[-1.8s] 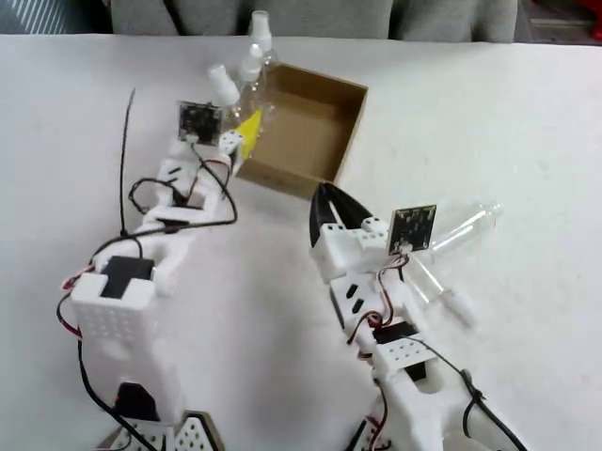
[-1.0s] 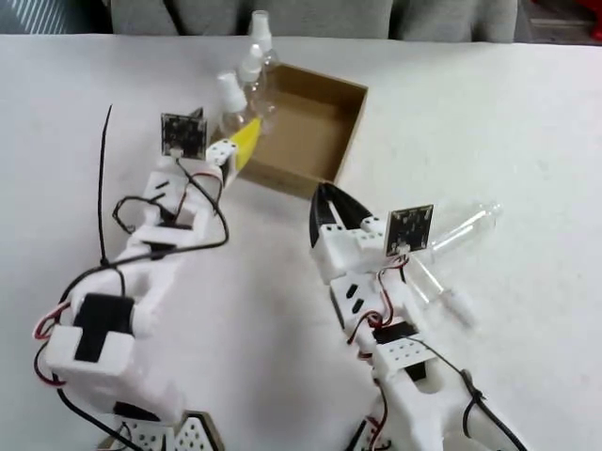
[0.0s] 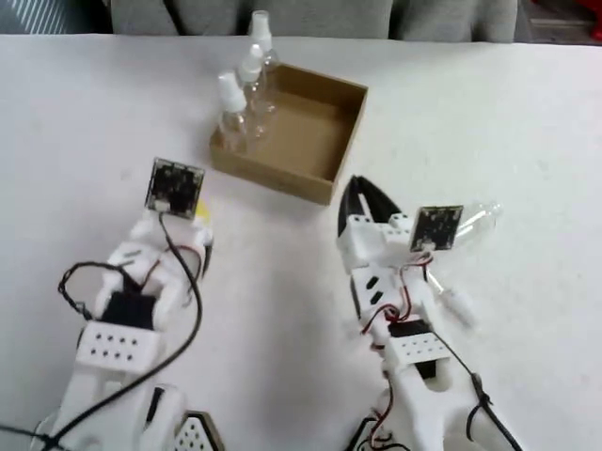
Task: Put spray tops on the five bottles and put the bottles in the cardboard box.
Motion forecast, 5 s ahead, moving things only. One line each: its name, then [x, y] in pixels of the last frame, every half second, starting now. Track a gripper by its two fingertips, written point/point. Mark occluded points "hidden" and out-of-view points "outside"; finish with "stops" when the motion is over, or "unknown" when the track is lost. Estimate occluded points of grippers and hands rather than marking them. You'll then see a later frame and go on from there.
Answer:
clear plastic bottle: [410, 270] hidden hidden [410, 270] [414, 267] [444, 261] [503, 275] hidden [535, 293] hidden [535, 293]
left gripper: [191, 198]/[202, 200] [195, 250]/[205, 252] [195, 253]/[205, 255] [195, 256]/[205, 257] stops
right gripper: [354, 176]/[360, 176] [392, 183]/[401, 184] [393, 221]/[417, 209] [392, 255]/[427, 233] [389, 266]/[421, 246] [420, 256]/[452, 238] [486, 269]/[522, 258] [514, 290]/[550, 276] [513, 286]/[552, 268] [472, 304]/[497, 280] [411, 338]/[411, 306]

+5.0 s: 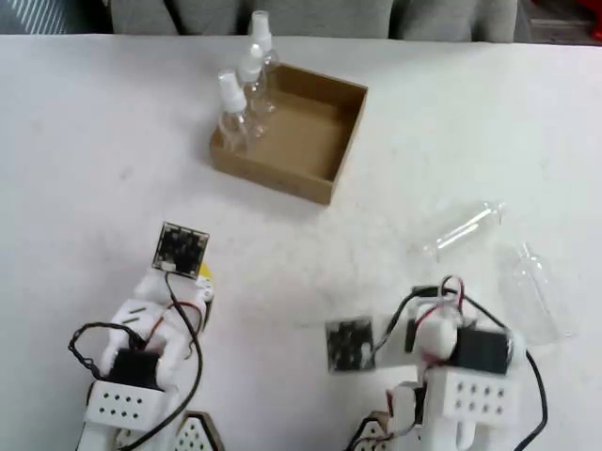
white spray top with tube: hidden hidden [461, 302] [461, 302] hidden hidden hidden hidden hidden [460, 348] [454, 359]
right gripper: [412, 338]/[412, 306] [393, 337]/[392, 304] [376, 336]/[374, 304] [372, 332]/[368, 312] [372, 312]/[373, 293] [369, 253]/[380, 239] [393, 237]/[410, 228] [428, 238]/[449, 233] [463, 239]/[488, 238] [501, 332]/[523, 320] [486, 383]/[511, 369]

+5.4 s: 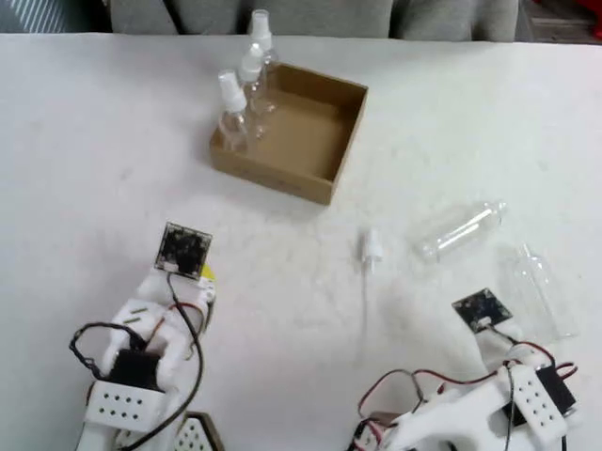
white spray top with tube: [461, 362] hidden hidden hidden [309, 245] [309, 245] [309, 245] [309, 245] hidden hidden hidden
left gripper: [197, 260]/[207, 263] [197, 260]/[207, 263] [197, 260]/[207, 263] [197, 260]/[207, 263] [200, 262]/[210, 266] [210, 264]/[217, 271] [252, 266]/[259, 277] [293, 253]/[296, 274] [316, 239]/[320, 273] [317, 234]/[320, 269] [316, 234]/[317, 262]
right gripper: [468, 383]/[488, 371] [446, 322]/[461, 308] [392, 282]/[402, 266] [319, 257]/[322, 238] [378, 260]/[389, 234] [549, 299]/[567, 288] [567, 336]/[584, 330] [566, 350]/[584, 346] [553, 360]/[571, 355] [547, 361]/[565, 356] [545, 359]/[563, 355]

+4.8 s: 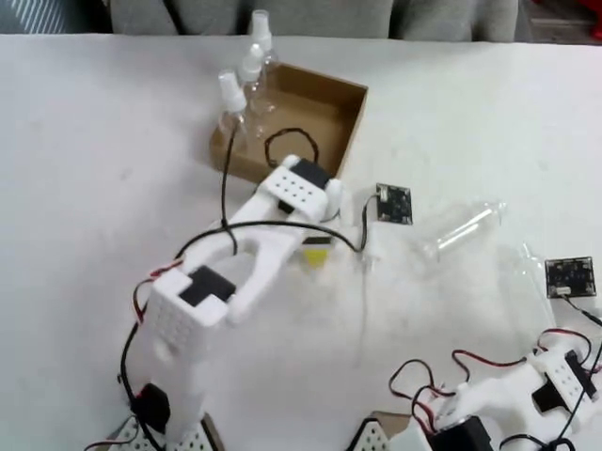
left gripper: [315, 232]/[316, 265] [318, 236]/[318, 257] [303, 244]/[306, 269] [287, 244]/[295, 270] [283, 240]/[294, 264] stops
right gripper: [545, 360]/[563, 355] [545, 359]/[563, 354] [554, 319]/[577, 313] [538, 283]/[570, 272] [523, 277]/[562, 262] [517, 282]/[559, 267] [511, 287]/[555, 272] [509, 288]/[552, 274] [512, 283]/[551, 271] [508, 274]/[544, 264] [483, 245]/[519, 241]

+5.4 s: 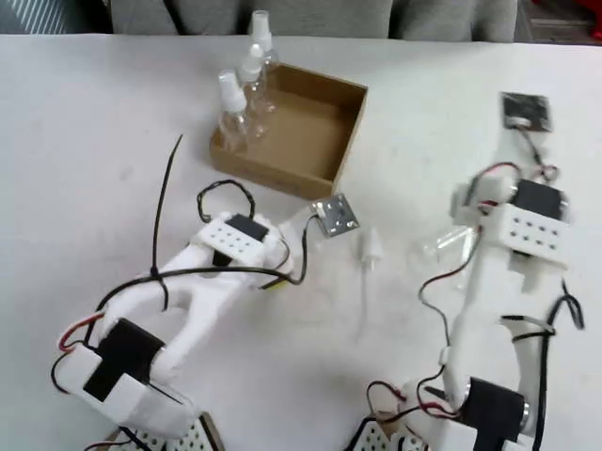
clear plastic bottle: [476, 239] [394, 196] [339, 201] [303, 208] [294, 223] [285, 239] [282, 246] stops
white spray top with tube: [290, 244] [267, 219] hidden [182, 58] [220, 75] [258, 93] [276, 116] [279, 136] [280, 134] [286, 149] [275, 142]
left gripper: [283, 240]/[294, 264] [248, 198]/[266, 216] [183, 112]/[212, 118] [159, 30]/[199, 26] [199, 44]/[240, 46] [240, 58]/[280, 65] [261, 86]/[300, 96] [266, 113]/[305, 125] [266, 110]/[306, 122] [276, 125]/[310, 138] [262, 116]/[298, 129]
right gripper: [462, 222]/[499, 222] [382, 169]/[420, 168] [325, 167]/[365, 163] [277, 184]/[320, 176] [265, 205]/[304, 192] [253, 226]/[288, 208] [249, 237]/[283, 216] [250, 240]/[285, 218] stops

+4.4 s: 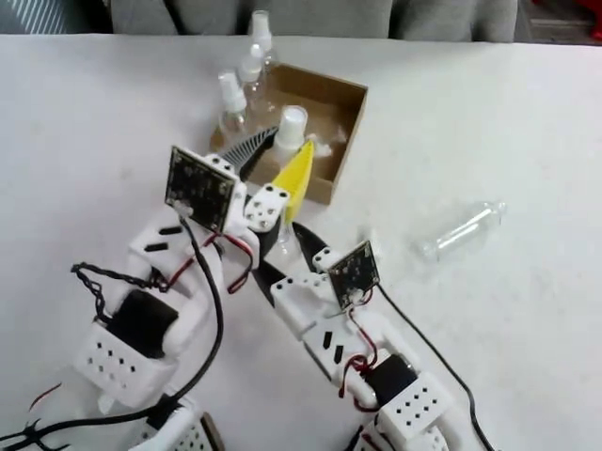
clear plastic bottle: [285, 250] [284, 250] [283, 249] [283, 250] [284, 251] [282, 252] [283, 252] [308, 237] [330, 188] [341, 131] [339, 95]
white spray top with tube: [288, 150] [277, 144] [267, 137] [270, 153] [277, 184] [279, 221] [281, 224] [313, 207] [333, 161] [339, 100] [344, 62]
left gripper: [278, 127]/[312, 140] [265, 118]/[301, 131] [251, 109]/[289, 122] [255, 126]/[291, 139] [266, 154]/[304, 170] [271, 179]/[323, 209] [246, 194]/[310, 229] [219, 197]/[226, 201] [229, 237]/[235, 240] [229, 255]/[236, 259] [224, 266]/[232, 270]
right gripper: [253, 243]/[289, 222] [252, 243]/[287, 221] [251, 242]/[285, 219] [251, 242]/[285, 220] [252, 243]/[287, 222] [251, 242]/[287, 222] [250, 240]/[289, 222] [280, 220]/[323, 208] [301, 169]/[349, 157] [311, 111]/[358, 97] [315, 72]/[357, 64]

